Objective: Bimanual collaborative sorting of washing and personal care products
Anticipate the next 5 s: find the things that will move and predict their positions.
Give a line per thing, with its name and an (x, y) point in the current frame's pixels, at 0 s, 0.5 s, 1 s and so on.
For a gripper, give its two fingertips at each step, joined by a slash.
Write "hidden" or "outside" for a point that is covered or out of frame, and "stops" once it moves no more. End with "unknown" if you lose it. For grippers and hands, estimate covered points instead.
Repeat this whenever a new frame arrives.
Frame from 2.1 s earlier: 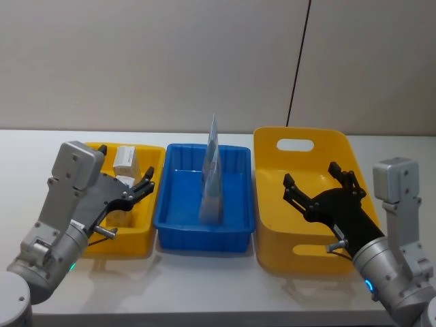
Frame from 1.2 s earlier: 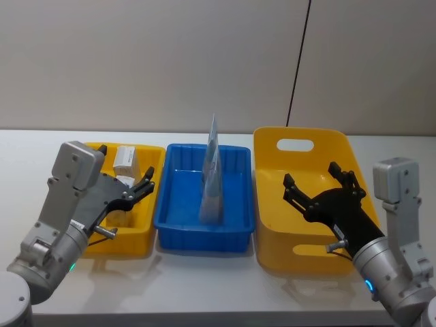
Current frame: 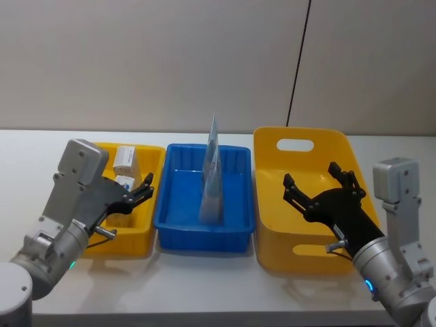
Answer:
white soap box with blue logo: (121, 201) (121, 201) (121, 201) (121, 201) (121, 201) (121, 201) (121, 201) (119, 200) (116, 200) (115, 197) (113, 185)
robot's left gripper: (106, 155)/(149, 177) (96, 166)/(137, 186) (92, 175)/(133, 194) (94, 183)/(134, 201) (96, 189)/(134, 206) (95, 189)/(133, 206) (94, 185)/(132, 201) (98, 186)/(129, 198) (105, 188)/(121, 195) (106, 188)/(120, 194) (104, 170)/(119, 178)

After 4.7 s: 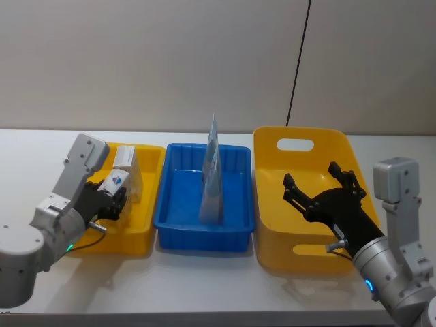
white soap box with blue logo: (115, 195) (111, 178) (128, 164) (148, 151) (183, 143) (212, 141) (231, 139) (239, 137) (246, 141) (258, 153) (258, 160)
robot's left gripper: (106, 184)/(121, 191) (103, 161)/(117, 169) (113, 142)/(127, 153) (141, 129)/(153, 143) (181, 121)/(191, 137) (209, 118)/(218, 135) (230, 115)/(239, 132) (237, 114)/(245, 131) (243, 116)/(250, 134) (258, 129)/(262, 149) (259, 135)/(262, 155)

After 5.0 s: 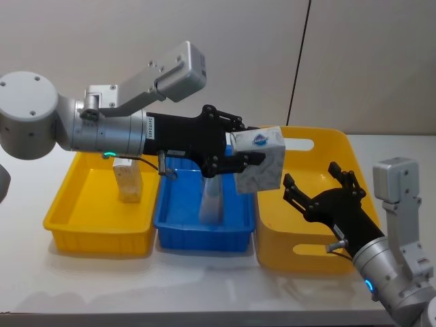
robot's right gripper: (288, 176)/(332, 163) (288, 176)/(332, 163) (286, 177)/(329, 162) (288, 186)/(327, 163) (292, 201)/(322, 168) (286, 201)/(308, 160) (271, 189)/(292, 148) (256, 194)/(273, 152) (242, 195)/(259, 154) (239, 187)/(249, 160) (240, 182)/(247, 165)

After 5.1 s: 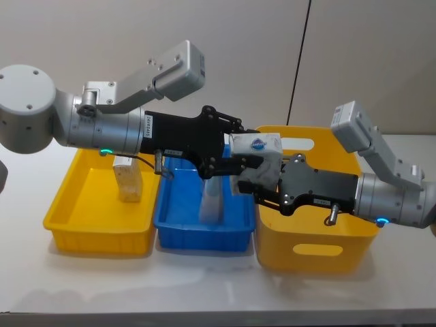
white soap box with blue logo: (255, 164) (254, 163) (264, 168) (291, 170) (316, 159) (338, 145) (354, 138) (346, 144) (338, 160) (329, 177) (320, 214)
robot's left gripper: (259, 138)/(260, 158) (259, 128)/(263, 168) (249, 119)/(256, 170) (223, 110)/(236, 158) (205, 109)/(224, 152) (198, 113)/(223, 152) (187, 111)/(217, 147) (182, 109)/(213, 144) stops
robot's right gripper: (240, 182)/(246, 165) (239, 182)/(246, 166) (250, 187)/(258, 171) (275, 190)/(285, 175) (298, 175)/(312, 163) (321, 159)/(337, 150) (337, 152)/(355, 148) (331, 158)/(348, 155) (319, 167)/(336, 164) (314, 171)/(331, 168) (302, 174)/(340, 167)

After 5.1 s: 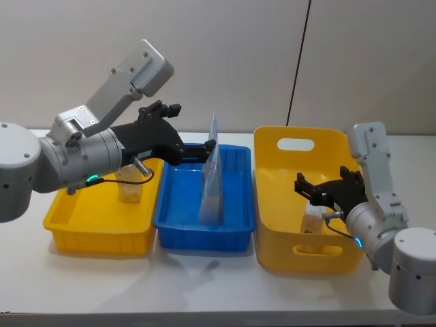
white soap box with blue logo: (317, 223) (317, 230) (321, 238) hidden (322, 238) (322, 238) (322, 238) (322, 238) hidden hidden hidden
robot's right gripper: (301, 175)/(341, 167) (299, 176)/(341, 168) (272, 180)/(313, 169) (232, 192)/(272, 177) (211, 199)/(251, 182) (203, 193)/(243, 178) (196, 187)/(236, 172) (196, 183)/(235, 167) (198, 179)/(238, 164) (206, 175)/(231, 165) (216, 172)/(223, 169)

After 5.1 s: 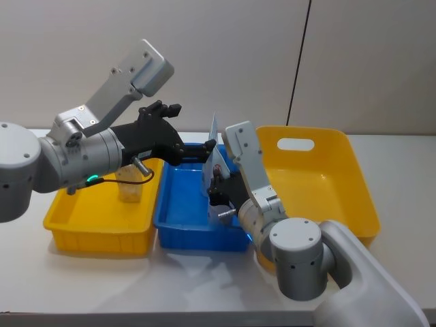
light blue and white refill pouch: (219, 188) (229, 173) (239, 159) (257, 142) (279, 125) (300, 108) (294, 130) (285, 150) (282, 161) (283, 169) (283, 170)
robot's right gripper: (217, 171)/(222, 169) (224, 163)/(227, 162) (238, 137)/(242, 136) (263, 100)/(267, 99) (303, 74)/(307, 74) (307, 84)/(311, 83) (300, 106)/(304, 106) (287, 128)/(291, 127) (275, 137)/(286, 134) (264, 142)/(293, 135) (255, 135)/(295, 125)

